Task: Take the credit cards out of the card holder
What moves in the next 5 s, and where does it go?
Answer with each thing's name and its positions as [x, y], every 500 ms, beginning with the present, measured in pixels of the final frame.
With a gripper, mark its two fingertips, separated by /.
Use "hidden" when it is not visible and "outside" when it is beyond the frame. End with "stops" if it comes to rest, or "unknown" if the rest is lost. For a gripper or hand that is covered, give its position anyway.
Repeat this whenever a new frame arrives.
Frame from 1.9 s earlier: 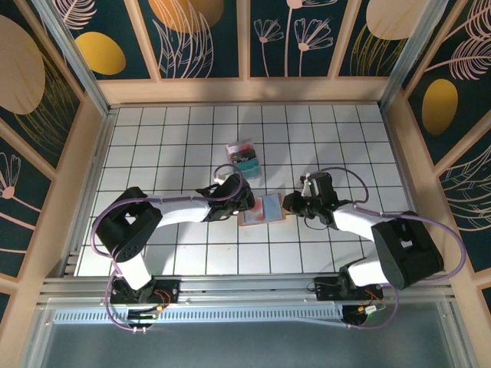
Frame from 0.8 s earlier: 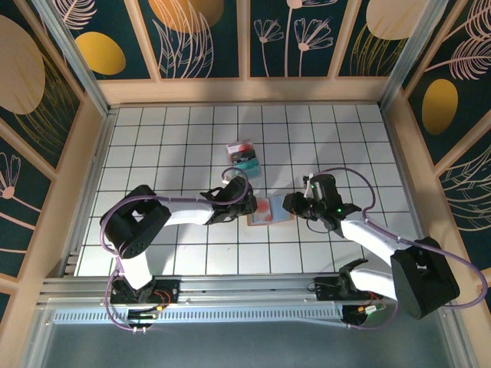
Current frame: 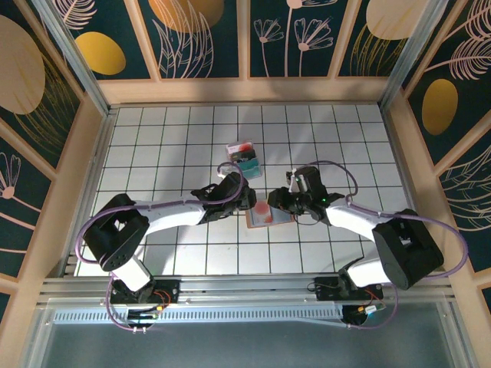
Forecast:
robot's left gripper: [241, 196]/[254, 194] [235, 196]/[260, 194] [231, 203]/[256, 202] [231, 203]/[256, 202] [227, 205]/[253, 204] stops
robot's right gripper: [267, 198]/[272, 199] [266, 196]/[271, 198] [266, 197]/[271, 198] [266, 204]/[271, 206] [266, 207]/[270, 208] [264, 209]/[268, 210] [267, 209]/[267, 209] [270, 206]/[271, 206] stops

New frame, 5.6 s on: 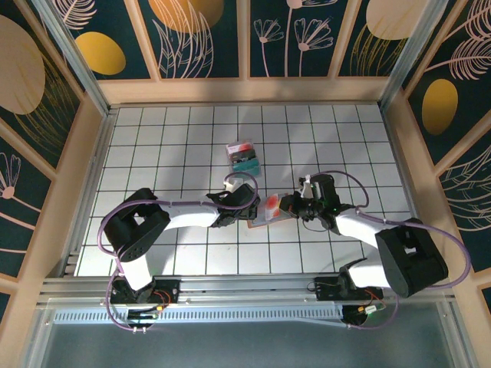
first red and white card: [272, 207] [274, 204] [272, 200] [271, 189] [270, 184] [268, 182] [263, 180] [256, 168] [249, 157] [242, 145] [242, 145]
robot's left gripper: [226, 203]/[252, 203] [223, 201]/[250, 201] [238, 190]/[260, 186] [250, 183]/[268, 179] [260, 183]/[273, 181] [267, 180]/[272, 179] [263, 176]/[263, 176] [248, 153]/[248, 153] [246, 144]/[246, 144] [242, 142]/[242, 143] [242, 143]/[242, 144]
robot's right gripper: [278, 202]/[278, 202] [280, 199]/[281, 199] [280, 196]/[280, 196] [279, 188]/[279, 188] [279, 183]/[279, 183] [277, 181]/[277, 181] [276, 180]/[280, 182] [288, 174]/[299, 178] [295, 171]/[311, 177] [300, 167]/[322, 176] [304, 163]/[327, 174]

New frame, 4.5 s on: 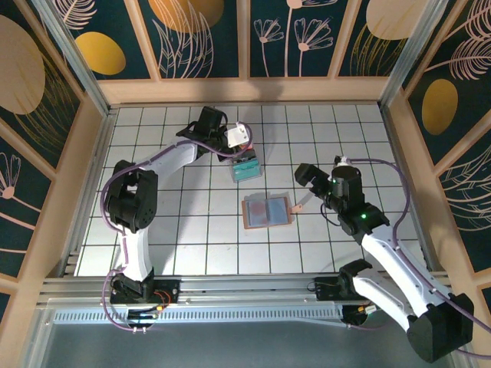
robot's left gripper: [242, 142]/[242, 143] [242, 143]/[242, 144] [241, 142]/[241, 142] [240, 143]/[241, 148] [240, 135]/[241, 138] [240, 134]/[241, 136] [238, 132]/[240, 139] [235, 123]/[241, 138] [212, 106]/[237, 124] [203, 175]/[229, 176] [192, 190]/[215, 180]
robot's right gripper: [300, 167]/[322, 176] [304, 163]/[327, 174] [307, 164]/[330, 174] [307, 164]/[329, 174] [303, 164]/[325, 174] [302, 163]/[323, 173] [301, 163]/[323, 173] [297, 165]/[319, 173] [285, 175]/[305, 180] [270, 191]/[285, 193] [246, 210]/[258, 207]

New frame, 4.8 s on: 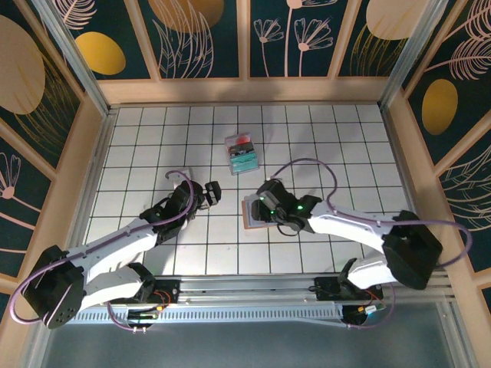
robot's left gripper: [190, 189]/[215, 182] [193, 191]/[215, 180] [193, 191]/[215, 179] [193, 188]/[216, 176] [200, 181]/[226, 173] [204, 187]/[230, 181] [199, 187]/[225, 180] [194, 190]/[219, 181] [195, 190]/[220, 181] [195, 190]/[221, 182] [217, 199]/[243, 199]
robot's right gripper: [254, 207]/[268, 206] [249, 212]/[262, 210] [249, 213]/[262, 210] [248, 212]/[261, 210] [252, 216]/[259, 214] [257, 215]/[267, 214] [253, 217]/[262, 214] [249, 220]/[262, 216] [246, 222]/[259, 218] [248, 219]/[255, 217] [256, 212]/[261, 212]

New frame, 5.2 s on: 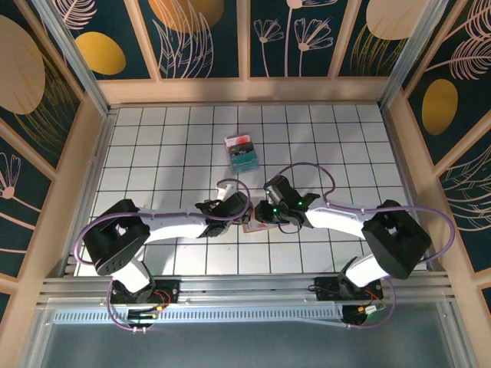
robot's right gripper: [256, 212]/[261, 211] [258, 208]/[265, 208] [276, 210]/[284, 210] [288, 198]/[297, 200] [270, 202]/[275, 203] [263, 208]/[268, 208] [260, 210]/[265, 211] [259, 212]/[264, 213] [258, 211]/[261, 211] [261, 211]/[261, 211] [263, 211]/[263, 211]

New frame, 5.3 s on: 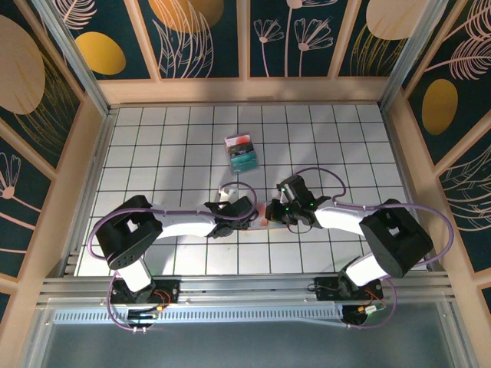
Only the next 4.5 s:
robot's left gripper: [217, 210]/[244, 212] [226, 197]/[253, 200] [224, 202]/[251, 205] stops

